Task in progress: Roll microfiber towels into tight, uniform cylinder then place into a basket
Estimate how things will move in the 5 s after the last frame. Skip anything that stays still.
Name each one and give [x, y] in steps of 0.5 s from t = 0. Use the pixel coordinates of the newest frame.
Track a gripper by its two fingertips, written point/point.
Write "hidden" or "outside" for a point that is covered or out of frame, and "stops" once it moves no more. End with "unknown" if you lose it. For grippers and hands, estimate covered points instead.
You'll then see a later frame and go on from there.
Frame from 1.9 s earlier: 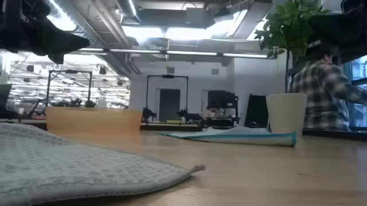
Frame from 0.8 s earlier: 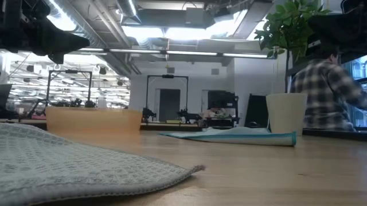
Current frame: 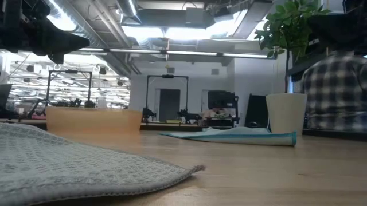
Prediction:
robot's left gripper: [89, 43]/[89, 43] [89, 43]/[89, 43] [89, 43]/[89, 43] [89, 43]/[89, 43] [89, 43]/[89, 43] [83, 25]/[83, 25] outside [120, 18]/[120, 18] [133, 63]/[133, 63] [142, 67]/[142, 67] [156, 71]/[156, 71]
robot's right gripper: [309, 20]/[308, 21] [309, 20]/[307, 21] [310, 31]/[308, 32] [310, 31]/[308, 32] [310, 31]/[308, 32] [310, 32]/[308, 33] [310, 32]/[308, 33] [310, 31]/[308, 32] [310, 31]/[308, 32] [307, 31]/[306, 31] [301, 32]/[301, 32]

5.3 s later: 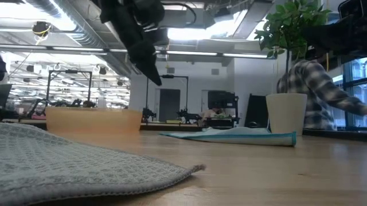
light blue towel with teal edge: [235, 136] [235, 136] [235, 136] [235, 136] [235, 136] [234, 136] [231, 136] [222, 135] [218, 135] stops
robot's left gripper: [160, 85]/[160, 85] [159, 103]/[159, 103] [158, 123]/[159, 124] [163, 129]/[164, 129] [162, 130]/[163, 131] [162, 138]/[162, 139] [160, 134]/[160, 134] [151, 122]/[151, 122] stops
robot's right gripper: [300, 32]/[300, 32] [300, 39]/[300, 39] [300, 39]/[300, 39] [300, 39]/[300, 39] [299, 41]/[298, 42] [299, 41]/[298, 42] [299, 43]/[299, 43] [289, 54]/[289, 54] [276, 77]/[276, 77] [274, 97]/[272, 99] [289, 120]/[281, 125]

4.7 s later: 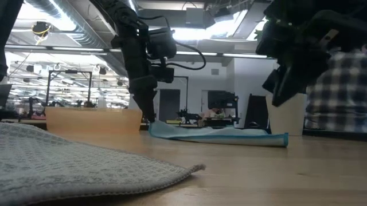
light blue towel with teal edge: [218, 135] [218, 135] [218, 135] [214, 134] [210, 125] [205, 104] [196, 84] [187, 76] [197, 77] [203, 80] [198, 79]
robot's left gripper: [152, 121]/[152, 121] [153, 121]/[153, 121] [153, 121]/[153, 121] [153, 121]/[153, 121] [150, 114]/[150, 114] [150, 68]/[150, 68] [150, 26]/[150, 26] [145, 13]/[145, 13] [152, 11]/[152, 11] [158, 27]/[158, 27] [157, 19]/[157, 19]
robot's right gripper: [282, 101]/[276, 107] [290, 128]/[283, 132] [287, 143]/[280, 147] [276, 148]/[276, 148] [269, 129]/[268, 129] [246, 75]/[246, 75] [231, 38]/[231, 38] [237, 24]/[237, 24] [243, 22]/[243, 22] [241, 25]/[241, 25] [242, 25]/[242, 25]

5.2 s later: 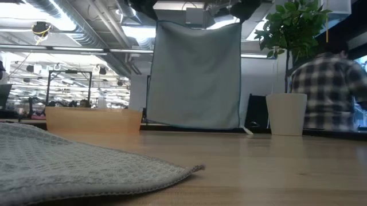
light blue towel with teal edge: [195, 77] [198, 84] [197, 94] [191, 109] [187, 115] [185, 115] [179, 111] [178, 106] [177, 109] [176, 115] [175, 120]
robot's left gripper: [156, 19]/[156, 19] [154, 28]/[154, 28] [147, 36]/[147, 36] [128, 69]/[128, 69] [98, 89]/[98, 89] [66, 82]/[66, 82] [36, 74]/[36, 74] outside [38, 64]/[38, 64] [76, 83]/[76, 83] [104, 88]/[104, 88]
robot's right gripper: [241, 24]/[241, 24] [241, 29]/[241, 29] [254, 48]/[254, 48] [263, 85]/[263, 85] [280, 99]/[280, 99] [294, 93]/[294, 93] [310, 84]/[310, 84] [340, 75]/[340, 75] [297, 85]/[297, 85] [269, 97]/[269, 97] [255, 99]/[255, 99]

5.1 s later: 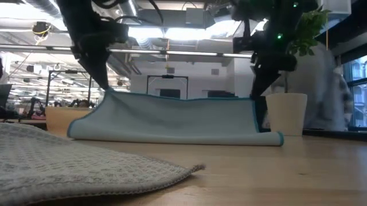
light blue towel with teal edge: [175, 121] [177, 124] [168, 127] [162, 131] [165, 134] stops
robot's left gripper: [107, 88]/[107, 88] [112, 99]/[112, 99] [116, 101]/[116, 101] [125, 97]/[126, 98] [121, 106]/[123, 107] [105, 124]/[105, 125] [99, 131]/[99, 132] [92, 134]/[92, 134] [107, 123]/[106, 122] [108, 121]/[109, 123] [95, 135]/[95, 136]
robot's right gripper: [252, 99]/[252, 99] [250, 99]/[250, 99] [247, 99]/[247, 98] [243, 98]/[244, 96] [230, 101]/[230, 104] [235, 142]/[233, 142] [236, 143]/[234, 144] [239, 145]/[237, 144] [232, 133]/[231, 129] [232, 131]/[232, 129] [245, 143]/[244, 140]

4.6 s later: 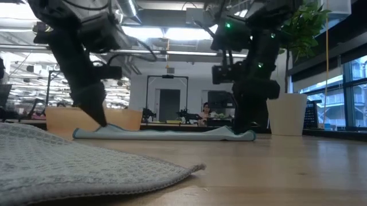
light blue towel with teal edge: [164, 134] [165, 135] [163, 135] [160, 136] [159, 136] [160, 136] [160, 137] [161, 137] [161, 138] [161, 138] [156, 137]
robot's left gripper: [104, 125]/[105, 126] [97, 136]/[97, 136] [95, 136]/[95, 136] [101, 129]/[101, 128] [109, 116]/[109, 117] [92, 131]/[93, 133] [97, 135]/[98, 135] [97, 132]/[96, 131] [116, 121]/[116, 121] [103, 133]/[102, 134] [101, 139]/[100, 140]
robot's right gripper: [237, 135]/[236, 133] [243, 142]/[242, 140] [233, 138]/[232, 133] [231, 131]/[232, 126] [220, 116]/[220, 116] [207, 129]/[208, 130] [209, 133]/[212, 132] [210, 133]/[212, 131] [210, 135]/[210, 133] [210, 135]/[210, 133] [205, 140]/[205, 139]

